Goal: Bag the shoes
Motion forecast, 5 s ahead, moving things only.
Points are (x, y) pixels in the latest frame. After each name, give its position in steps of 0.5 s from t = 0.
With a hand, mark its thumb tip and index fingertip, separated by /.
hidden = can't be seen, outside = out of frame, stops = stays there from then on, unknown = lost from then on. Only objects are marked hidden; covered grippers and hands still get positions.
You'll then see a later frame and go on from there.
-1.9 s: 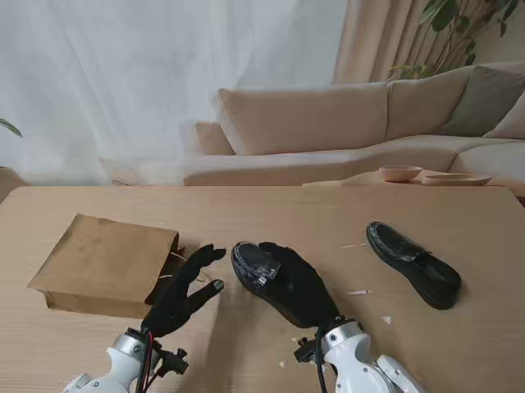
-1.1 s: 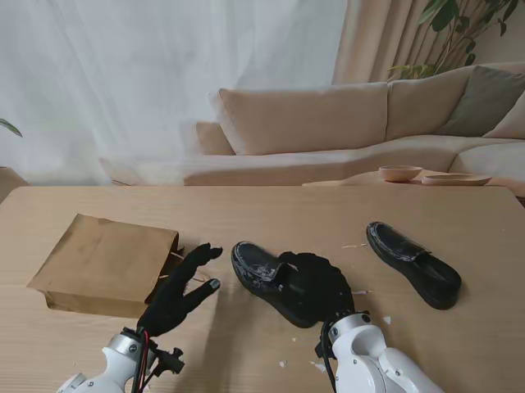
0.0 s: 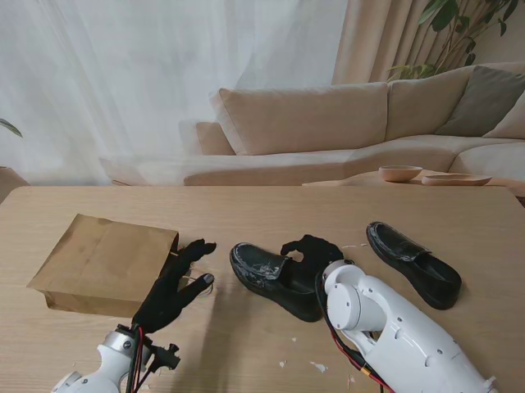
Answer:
black leather loafer: (277, 281) (290, 270) (312, 274) (349, 273) (369, 274) (375, 275) (376, 279) (379, 282) stops
left hand: (211, 278)/(216, 245) (208, 275)/(212, 243) (208, 276)/(213, 243) (212, 278)/(217, 245) (217, 278)/(221, 246) (220, 279)/(223, 248) (220, 279)/(223, 248) stops
right hand: (291, 269)/(282, 251) (300, 268)/(299, 251) (320, 273)/(322, 256) (357, 272)/(361, 253) (378, 273)/(383, 256) (385, 275)/(392, 259) (390, 279)/(398, 261) (401, 280)/(411, 260) (415, 285)/(423, 262) (425, 285)/(429, 265) (413, 276)/(415, 255)

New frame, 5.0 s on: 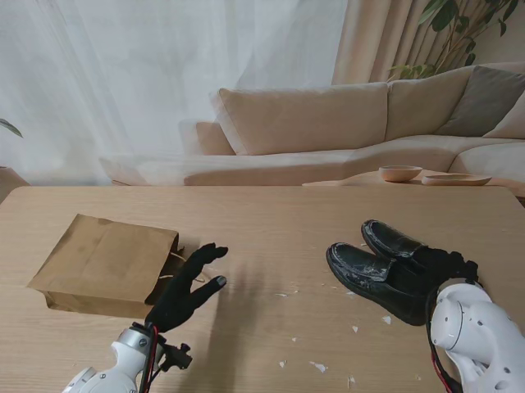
black leather loafer: (381, 282) (381, 282) (381, 282) (381, 282) (378, 281) (365, 274) (351, 270) (337, 261) (322, 251) (307, 241) (297, 249)
black leather loafer: (412, 260) (410, 259) (410, 259) (408, 259) (396, 251) (378, 244) (365, 240) (352, 233) (340, 222) (329, 212) (318, 217)
left hand: (224, 279)/(227, 249) (223, 278)/(226, 247) (224, 278)/(227, 247) (225, 277)/(227, 247) (220, 273)/(223, 244) (214, 271)/(218, 242) (213, 271)/(216, 242) (211, 270)/(214, 242) (214, 274)/(217, 245) (217, 279)/(222, 250) (202, 279)/(213, 252)
right hand: (413, 276)/(415, 255) (413, 275)/(412, 253) (413, 275)/(411, 254) (410, 274)/(408, 253) (399, 267)/(396, 248) (384, 260)/(381, 244) (371, 257)/(369, 241) (358, 250)/(359, 234) (348, 243)/(349, 226) (339, 236)/(340, 219) (331, 241)/(333, 223)

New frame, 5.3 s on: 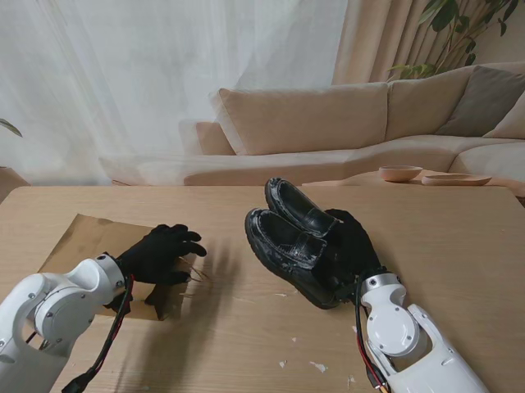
black leather loafer: (293, 259) (293, 258) (294, 257) (294, 256) (293, 261) (292, 269) (292, 268) (290, 287) (287, 306) (278, 307) (267, 301)
black leather loafer: (313, 224) (313, 223) (313, 222) (313, 222) (311, 226) (308, 233) (308, 231) (300, 247) (290, 263) (278, 264) (264, 262)
brown paper bag: (107, 267) (107, 267) (107, 267) (107, 267) (107, 267) (107, 267) (107, 267) (113, 267) (123, 268) (143, 268) (160, 271)
left hand: (189, 278)/(205, 253) (181, 286)/(190, 268) (190, 282)/(198, 269) (198, 278)/(199, 266) (192, 280)/(198, 267) (187, 278)/(195, 265) (185, 278)/(194, 264) (195, 270)/(196, 257) (207, 255)/(200, 246) (221, 244)/(216, 236) (240, 249)/(237, 240)
right hand: (327, 246)/(329, 228) (328, 245)/(329, 227) (328, 245)/(330, 227) (328, 245)/(330, 227) (327, 248)/(328, 230) (326, 255)/(326, 236) (326, 254)/(326, 235) (321, 269)/(320, 250) (314, 284)/(312, 264) (303, 284)/(300, 264) (288, 280)/(283, 259)

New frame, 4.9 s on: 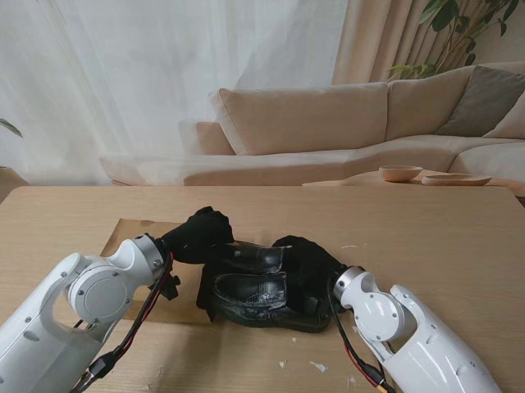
black leather loafer: (270, 302) (256, 300) (245, 302) (235, 308) (221, 311) hidden hidden hidden hidden hidden hidden
black leather loafer: (267, 262) (253, 263) hidden hidden hidden hidden hidden hidden hidden hidden hidden
brown paper bag: (156, 270) (177, 274) (187, 279) (188, 287) (194, 292) (194, 283) (199, 284) (201, 279) stops
left hand: (235, 250)/(232, 241) (262, 250)/(259, 240) (279, 250)/(276, 240) (285, 249)/(281, 240) (299, 261)/(296, 250) (308, 266)/(304, 255) (317, 274)/(313, 263) (315, 272)/(310, 260) (306, 264)/(302, 253) (303, 262)/(302, 250) (295, 256)/(294, 245)
right hand: (291, 280)/(287, 260) (274, 279)/(270, 258) (261, 281)/(257, 260) (249, 287)/(246, 265) (233, 292)/(230, 271) (225, 288)/(222, 267) (220, 287)/(217, 266) (218, 283)/(215, 261) (216, 279)/(213, 256) (222, 278)/(220, 251) (234, 273)/(234, 246)

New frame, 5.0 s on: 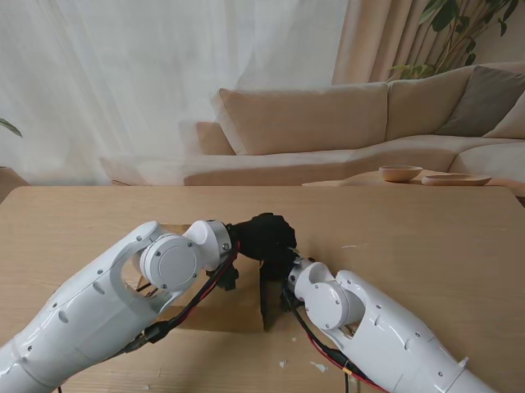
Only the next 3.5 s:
left hand: (295, 256)/(294, 245) (293, 252)/(291, 242) (287, 255)/(285, 237) (267, 258)/(275, 231) (238, 268)/(244, 232) (228, 279)/(232, 241) (230, 285)/(232, 247) (231, 287)/(232, 250)
right hand: (234, 273)/(234, 246) (260, 274)/(262, 246) (294, 279)/(297, 250) (317, 281)/(323, 252) (299, 277)/(305, 245) (283, 275)/(287, 242) (277, 276)/(277, 244) (273, 277)/(273, 245)

